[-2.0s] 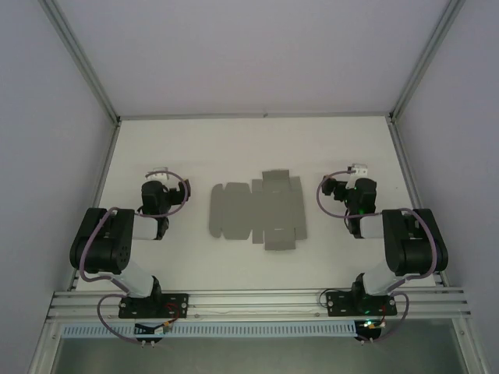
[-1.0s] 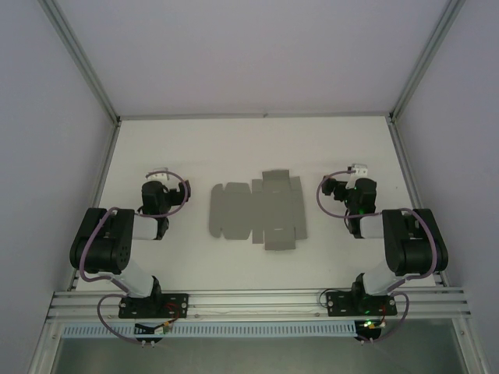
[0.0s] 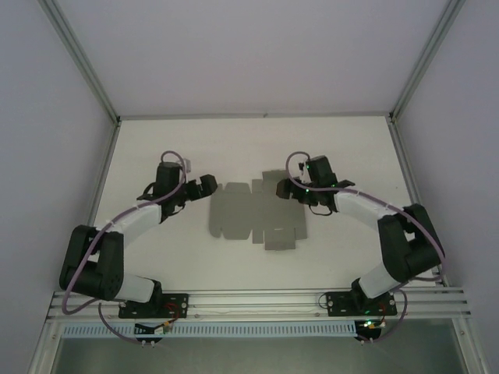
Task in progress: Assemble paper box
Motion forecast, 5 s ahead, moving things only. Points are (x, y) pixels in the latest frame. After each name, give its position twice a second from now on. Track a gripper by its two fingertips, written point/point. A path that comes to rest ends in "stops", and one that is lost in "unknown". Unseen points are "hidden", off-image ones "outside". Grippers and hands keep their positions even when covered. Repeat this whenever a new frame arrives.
grey paper box: (260, 210) (259, 206) (257, 197) (253, 179) (258, 161) (257, 167) (256, 179) (254, 192) (256, 204) (255, 201) (255, 198)
robot's left gripper: (192, 184)/(215, 180) (209, 197)/(228, 194) (224, 194)/(225, 193) (221, 169)/(222, 169) (216, 155)/(217, 155) (213, 155)/(214, 155) (182, 183)/(204, 175) (177, 192)/(202, 185) (196, 171)/(218, 165) (227, 159)/(247, 153) (241, 163)/(252, 160)
robot's right gripper: (279, 188)/(298, 192) (278, 193)/(296, 198) (279, 190)/(295, 195) (298, 172)/(317, 179) (305, 168)/(314, 172) (305, 164)/(305, 164) (298, 174)/(298, 174) (288, 177)/(288, 177) (276, 174)/(276, 174) (271, 168)/(271, 168) (269, 168)/(269, 168)

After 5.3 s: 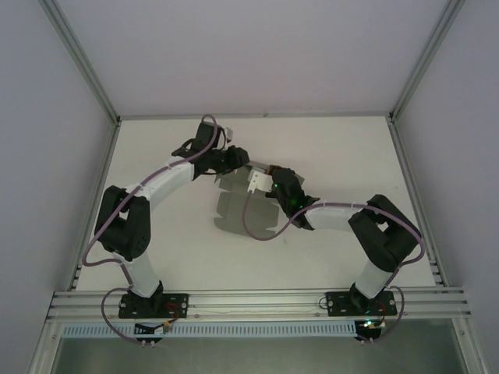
robot's left gripper: (246, 159)/(251, 158) (244, 161)/(251, 158) (202, 179)/(224, 173) (190, 184)/(214, 178) (210, 185)/(233, 184) (217, 188)/(242, 192) (216, 179)/(241, 183) (181, 168)/(207, 163) (188, 178)/(208, 174) (219, 175)/(233, 177) (228, 178)/(238, 181)
robot's right gripper: (270, 166)/(270, 166) (270, 168)/(270, 168) (273, 169)/(273, 169) (274, 173)/(274, 173) (273, 175)/(273, 174) (272, 176)/(272, 176) (271, 171)/(271, 171) (263, 159)/(263, 159) (263, 163)/(263, 163) (266, 164)/(266, 164) (267, 165)/(267, 165)

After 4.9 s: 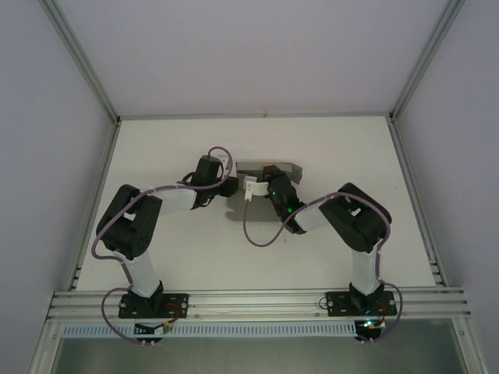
grey paper box: (260, 191) (260, 191) (260, 192) (259, 194) (258, 201) (263, 210) (263, 211) (261, 208) (259, 204) (258, 202) (257, 200)
robot's left gripper: (227, 177)/(237, 179) (230, 180)/(239, 184) (235, 174)/(243, 178) (242, 172)/(243, 172) (243, 176)/(245, 177) (252, 186)/(253, 186) (250, 184)/(252, 185) (249, 183)/(251, 184) (240, 178)/(241, 178) (248, 182)/(249, 182) (243, 177)/(244, 178)
robot's right gripper: (267, 165)/(267, 165) (267, 165)/(267, 165) (267, 166)/(267, 166) (268, 170)/(269, 164) (276, 182)/(298, 164) (267, 174)/(287, 164) (266, 184)/(283, 174) (264, 184)/(281, 172) (287, 183)/(313, 178) (292, 192)/(302, 187) (295, 189)/(296, 189)

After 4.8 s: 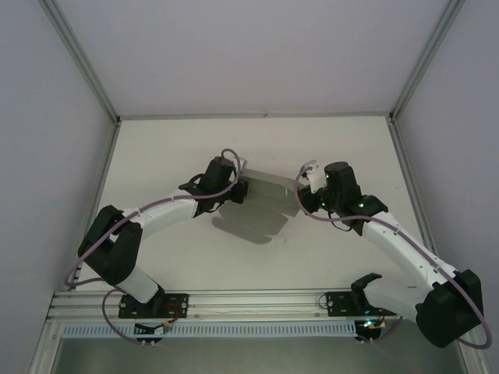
robot's left gripper: (245, 181)/(246, 182) (241, 169)/(242, 170) (231, 178)/(232, 178) (231, 176)/(232, 176) (235, 177)/(236, 177) (235, 175)/(236, 176) (239, 177)/(241, 177) stops
robot's right gripper: (296, 190)/(297, 189) (292, 184)/(293, 184) (290, 185)/(308, 176) (285, 179)/(310, 170) (271, 174)/(298, 169) (285, 178)/(313, 176) (307, 187)/(336, 185) (298, 197)/(325, 190) (298, 199)/(325, 192) (289, 189)/(314, 181) (279, 180)/(305, 173)

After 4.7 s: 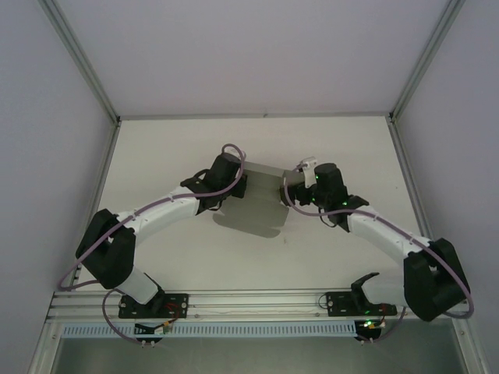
grey paper box: (257, 196) (252, 195) (248, 194) (247, 194) (249, 194) (254, 192) (259, 191) (259, 191) (255, 195) (243, 221) (243, 220)
robot's left gripper: (240, 174)/(242, 174) (238, 173)/(239, 173) (228, 173)/(230, 174) (229, 172)/(230, 173) (229, 175)/(231, 175) (230, 176)/(231, 176) (235, 176)/(237, 176) (234, 177)/(236, 177) (236, 173)/(237, 174) (239, 196)/(240, 197) (239, 202)/(239, 204)
robot's right gripper: (283, 186)/(308, 177) (281, 180)/(308, 174) (308, 178)/(335, 175) (293, 188)/(308, 182) (268, 188)/(279, 180) (270, 170)/(274, 169) (277, 168)/(278, 168) (273, 172)/(285, 173) (276, 178)/(303, 174) (307, 186)/(337, 189) (312, 191)/(342, 194)

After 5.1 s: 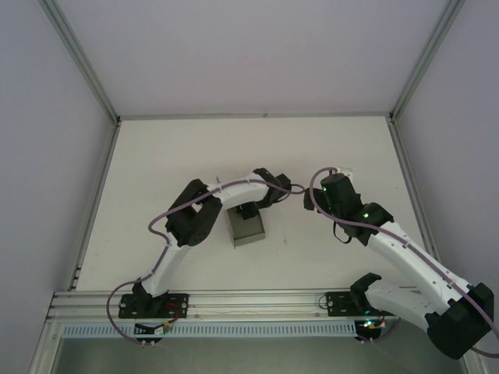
grey paper box: (243, 218) (244, 218) (244, 218) (245, 218) (245, 218) (245, 217) (242, 218) (251, 217) (259, 217) (258, 214) (257, 202)
robot's left gripper: (239, 202)/(239, 203) (240, 196)/(242, 206) (248, 180)/(259, 206) (187, 145)/(217, 150) (162, 194)/(190, 188) (162, 193)/(189, 186) (164, 193)/(191, 186) (176, 190)/(202, 184) (183, 187)/(208, 183) (196, 183)/(218, 184) (196, 184)/(218, 185)
robot's right gripper: (313, 191)/(343, 195) (315, 191)/(345, 196) (313, 191)/(343, 193) (267, 199)/(279, 180) (246, 197)/(246, 181) (238, 200)/(237, 195) (252, 201)/(253, 198) (274, 213)/(280, 212) (274, 211)/(289, 208) (273, 209)/(286, 203) (273, 203)/(275, 202)

